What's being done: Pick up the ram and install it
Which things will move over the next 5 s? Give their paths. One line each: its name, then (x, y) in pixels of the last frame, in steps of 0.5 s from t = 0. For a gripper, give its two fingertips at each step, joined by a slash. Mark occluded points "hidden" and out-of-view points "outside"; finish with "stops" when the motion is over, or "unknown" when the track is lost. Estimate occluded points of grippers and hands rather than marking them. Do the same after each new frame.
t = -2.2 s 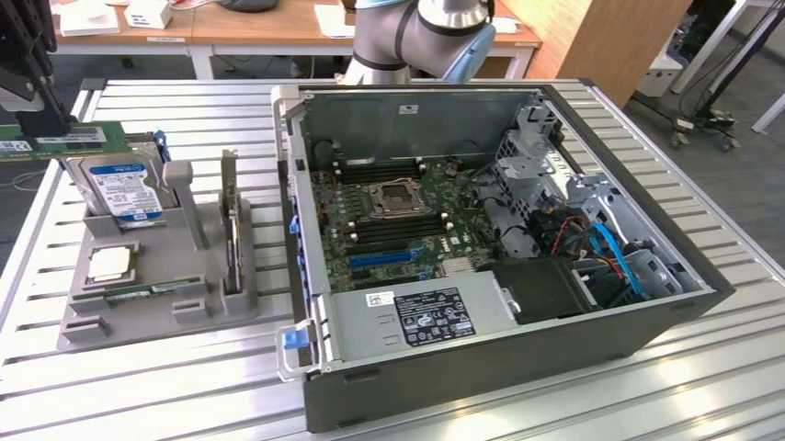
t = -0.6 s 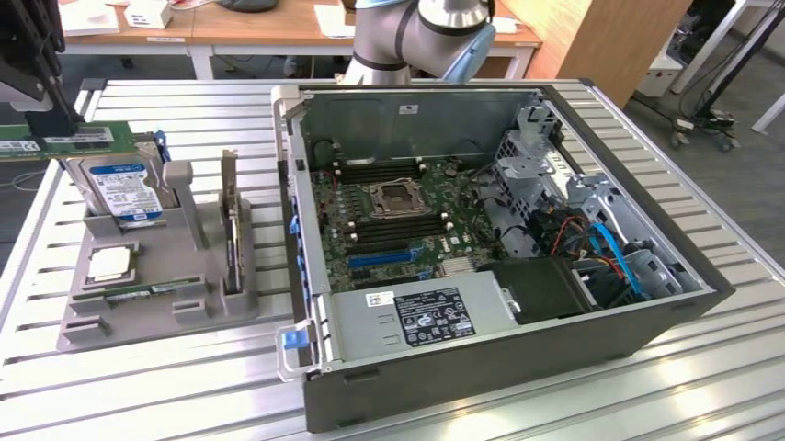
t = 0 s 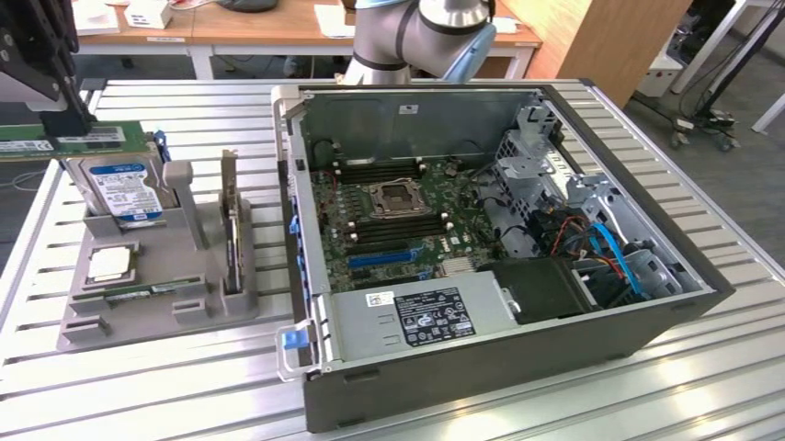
green RAM stick: (28, 142) (45, 141) (60, 141) (77, 141) (92, 141) (107, 141) (122, 141) (138, 140) (174, 140) (191, 140) (206, 140)
gripper: (76, 132)/(76, 133) (90, 131)/(90, 133) (103, 131)/(103, 132) (118, 131)/(118, 132) (133, 130)/(133, 132) (146, 130)/(146, 131) (162, 130)/(161, 131) (175, 130)/(175, 131) (210, 130)/(210, 131) (227, 130)/(227, 132) (239, 131)/(239, 132)

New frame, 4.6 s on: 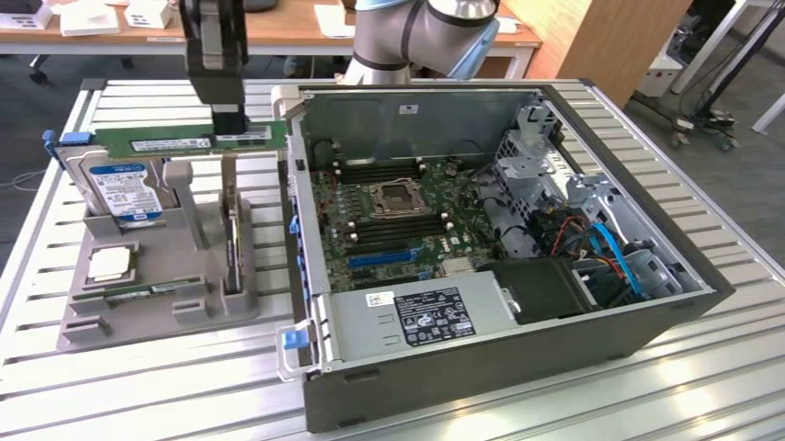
green RAM stick: (194, 140) (209, 140) (227, 141) (245, 141) (263, 141) (281, 142) (297, 143) (314, 143) (328, 144) (341, 144) (355, 145)
gripper: (229, 130)/(229, 132) (242, 131)/(242, 132) (259, 131)/(259, 132) (278, 131)/(279, 132) (296, 132)/(296, 133) (312, 133)/(313, 134) (328, 133)/(329, 135) (344, 134)/(345, 135) (360, 135)/(360, 136) (371, 135)/(371, 136) (384, 135)/(385, 136)

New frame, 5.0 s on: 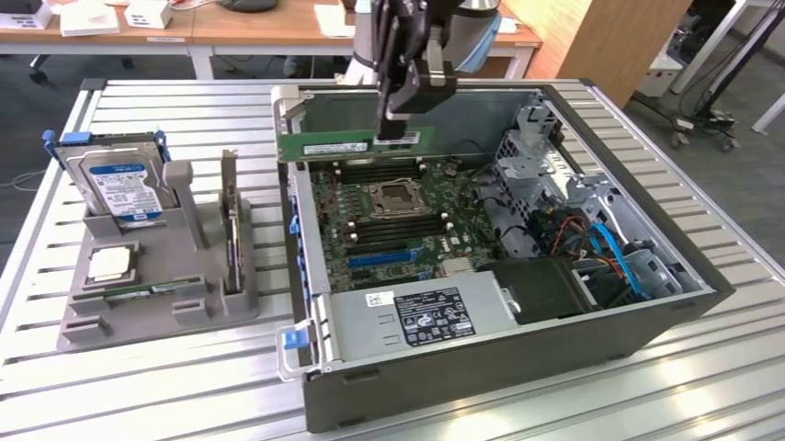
green RAM stick: (355, 145) (371, 145) (388, 145) (404, 145) (421, 145) (435, 144) (448, 143) stops
gripper: (384, 135)/(385, 136) (401, 135)/(402, 136) (417, 135)/(418, 136) (432, 134)/(432, 135) (449, 134)/(449, 135) (464, 133)/(465, 134) (477, 133)/(477, 134) stops

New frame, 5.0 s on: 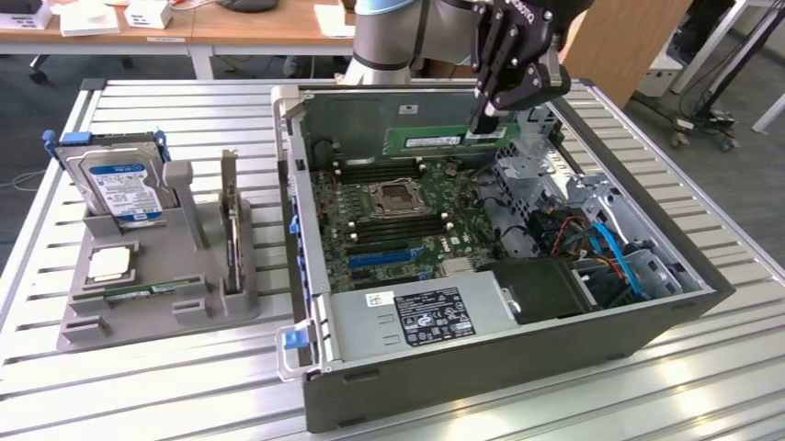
green RAM stick: (449, 140) (445, 135) (440, 130) (435, 125) (431, 122) (427, 118) (423, 115) (421, 111) (420, 115) (419, 118) (419, 123)
gripper: (477, 129)/(478, 130) (472, 124)/(473, 125) (468, 120)/(468, 121) (463, 115)/(464, 116) (459, 111)/(460, 112) (455, 107)/(456, 108) (452, 104)/(452, 105) (449, 101)/(449, 102) (448, 102)/(448, 103) (446, 109)/(447, 109) (444, 116)/(445, 116)

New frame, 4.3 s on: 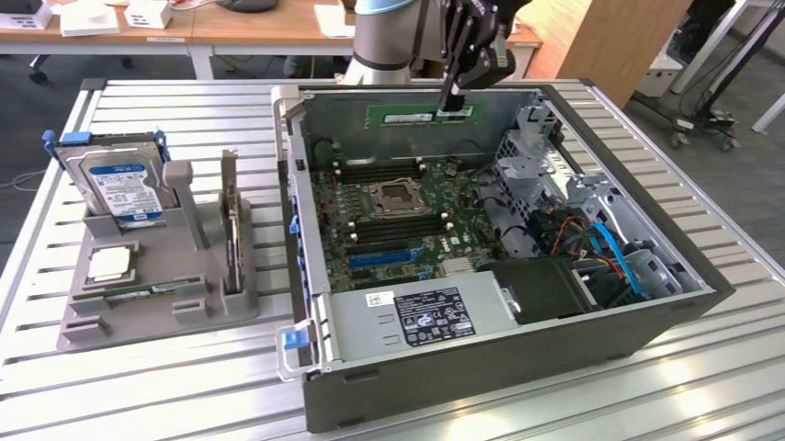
green RAM stick: (420, 116) (419, 121) (418, 126) (418, 131) (418, 135) (420, 136) (423, 137) stops
gripper: (447, 106)/(448, 107) (445, 113)/(446, 114) (443, 120)/(444, 120) (442, 125)/(442, 126) (442, 125)/(442, 126) (447, 125)/(447, 126) (451, 125)/(451, 125) (451, 126)/(452, 127) (450, 132)/(450, 132) stops

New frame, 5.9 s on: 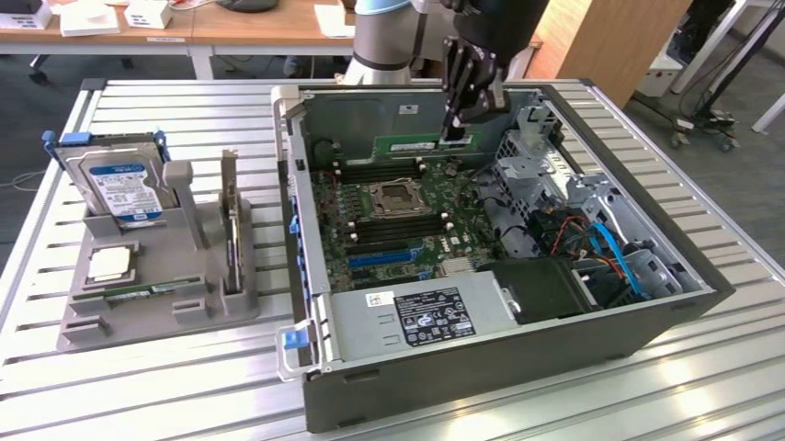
green RAM stick: (424, 145) (423, 149) (423, 152) (423, 154) (422, 157) (421, 160) (421, 162) (420, 164) (420, 165) stops
gripper: (449, 135)/(449, 136) (448, 139)/(448, 140) (447, 142)/(447, 143) (446, 146)/(446, 147) (445, 149)/(445, 150) (444, 151)/(445, 152) (444, 153)/(444, 153) (443, 155)/(443, 156) (443, 157)/(443, 158) (442, 159)/(442, 160) (441, 163)/(441, 164)

